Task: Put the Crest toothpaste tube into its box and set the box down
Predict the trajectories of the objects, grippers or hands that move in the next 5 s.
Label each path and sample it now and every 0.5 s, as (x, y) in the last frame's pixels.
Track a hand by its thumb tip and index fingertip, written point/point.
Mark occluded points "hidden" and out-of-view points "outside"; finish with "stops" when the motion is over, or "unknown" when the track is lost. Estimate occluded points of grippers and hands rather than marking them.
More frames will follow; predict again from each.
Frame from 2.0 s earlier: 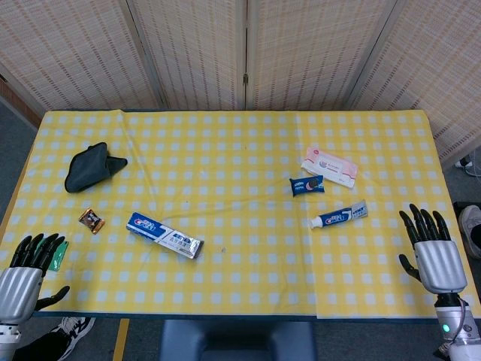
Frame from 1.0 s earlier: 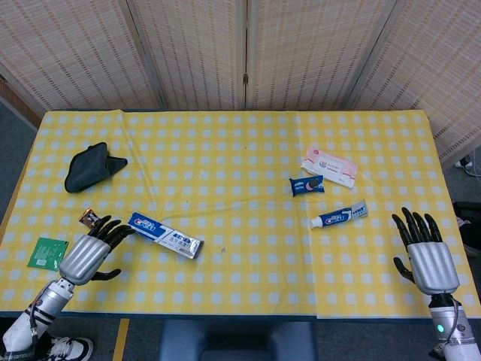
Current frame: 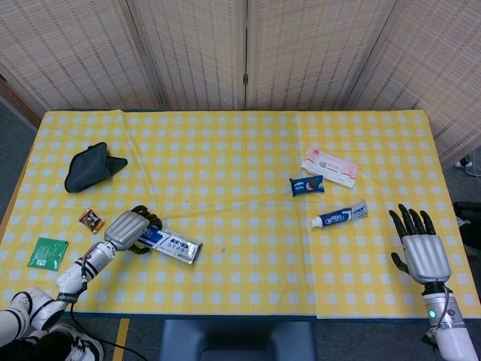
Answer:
Crest toothpaste box: (163, 241) (164, 241) (163, 241) (161, 243) (153, 242) (148, 240) (145, 238) (141, 236) (138, 233) (148, 233) (171, 234)
Crest toothpaste tube: (339, 216) (339, 216) (339, 216) (339, 216) (339, 216) (339, 216) (338, 215) (337, 214) (332, 209) (317, 205) (301, 205)
left robot hand: (150, 249)/(160, 228) (160, 253)/(172, 232) (170, 253)/(179, 234) (170, 254)/(176, 234) (165, 253)/(168, 232) (160, 251)/(162, 229) (156, 249)/(159, 227) (153, 247)/(155, 225) (150, 243)/(149, 221) (158, 242)/(156, 220) (176, 243)/(177, 219)
right robot hand: (392, 253)/(390, 211) (392, 253)/(389, 211) (392, 254)/(389, 211) (391, 255)/(388, 212) (361, 236)/(350, 208) (343, 228)/(333, 208) (333, 226)/(323, 208) (325, 224)/(318, 206) (323, 214)/(319, 197) (316, 210)/(318, 191) (311, 207)/(313, 184)

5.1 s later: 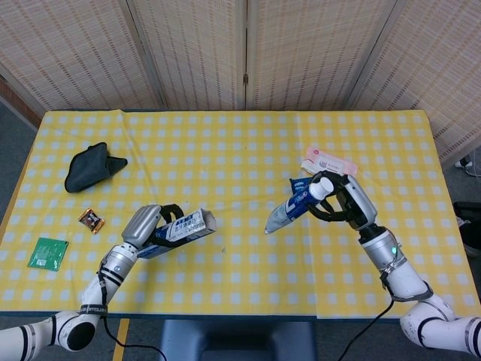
Crest toothpaste box: (175, 235) (199, 238) (213, 233) (218, 233) (223, 234) (226, 234) (222, 234) (219, 234) (218, 234) (216, 232) (212, 228)
Crest toothpaste tube: (298, 205) (289, 198) (289, 198) (288, 196) (284, 195) (278, 195) (275, 196) (272, 202) (274, 206) (274, 206) (270, 208)
left robot hand: (180, 243)/(181, 219) (199, 249)/(204, 222) (213, 244)/(218, 217) (216, 244)/(222, 217) (222, 245)/(227, 218) (227, 245)/(231, 218) (224, 246)/(228, 219) (224, 245)/(227, 220) (223, 244)/(226, 220) (220, 241)/(222, 217) (217, 236)/(216, 213)
right robot hand: (310, 207)/(312, 183) (302, 197)/(304, 175) (301, 196)/(302, 174) (298, 192)/(301, 170) (294, 189)/(299, 168) (288, 189)/(295, 170) (285, 191)/(291, 170) (282, 199)/(282, 175) (285, 208)/(282, 184) (284, 209)/(283, 187) (280, 212)/(280, 194)

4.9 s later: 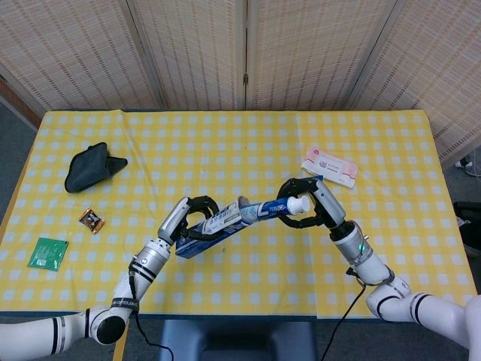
Crest toothpaste box: (213, 228) (209, 231) (210, 232) (208, 229) (206, 227) (205, 225) (209, 228) (208, 227) (204, 223) (188, 214) (180, 218)
Crest toothpaste tube: (269, 210) (271, 199) (262, 207) (253, 211) (253, 214) (263, 208) (254, 210) (247, 213) (238, 205) (211, 192) (198, 200)
left robot hand: (217, 235)/(217, 213) (215, 237)/(213, 215) (216, 239)/(216, 217) (214, 237)/(214, 214) (210, 236)/(212, 212) (208, 234)/(209, 211) (214, 236)/(215, 213) (213, 235)/(214, 212) (208, 231)/(207, 208) (192, 220)/(188, 195) (185, 224)/(180, 201)
right robot hand: (279, 215)/(279, 197) (284, 202)/(284, 182) (273, 210)/(272, 189) (265, 216)/(263, 196) (265, 220)/(255, 183) (273, 214)/(262, 170) (263, 216)/(254, 164) (254, 220)/(248, 165) (251, 236)/(243, 168) (273, 223)/(269, 153) (309, 221)/(310, 153)

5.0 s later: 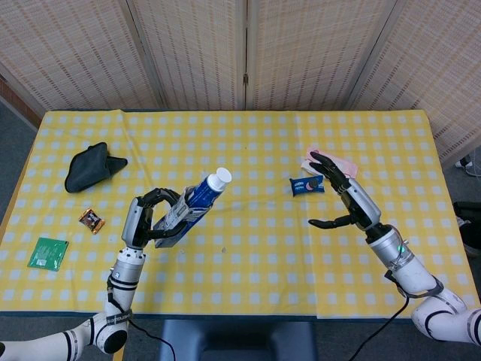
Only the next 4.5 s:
Crest toothpaste box: (180, 218) (167, 212) (158, 209) (159, 210) (136, 194) (160, 210) (174, 236) (183, 248) (199, 257) (207, 263)
Crest toothpaste tube: (198, 200) (178, 193) (169, 194) (169, 196) (137, 197) (158, 213) (173, 237) (174, 246) hidden hidden
left robot hand: (185, 224)/(180, 201) (168, 219)/(160, 192) (159, 219)/(151, 192) (160, 219)/(150, 194) (138, 204)/(122, 183) (161, 221)/(153, 198) (171, 248)/(171, 227) (173, 259)/(181, 237) (190, 265)/(201, 239) (198, 270)/(213, 237)
right robot hand: (309, 221)/(310, 153) (316, 230)/(316, 162) (318, 230)/(319, 162) (319, 229)/(321, 161) (321, 227)/(323, 160) (322, 228)/(324, 161) (321, 230)/(322, 163) (321, 230)/(321, 163) (324, 230)/(325, 163) (327, 230)/(328, 162)

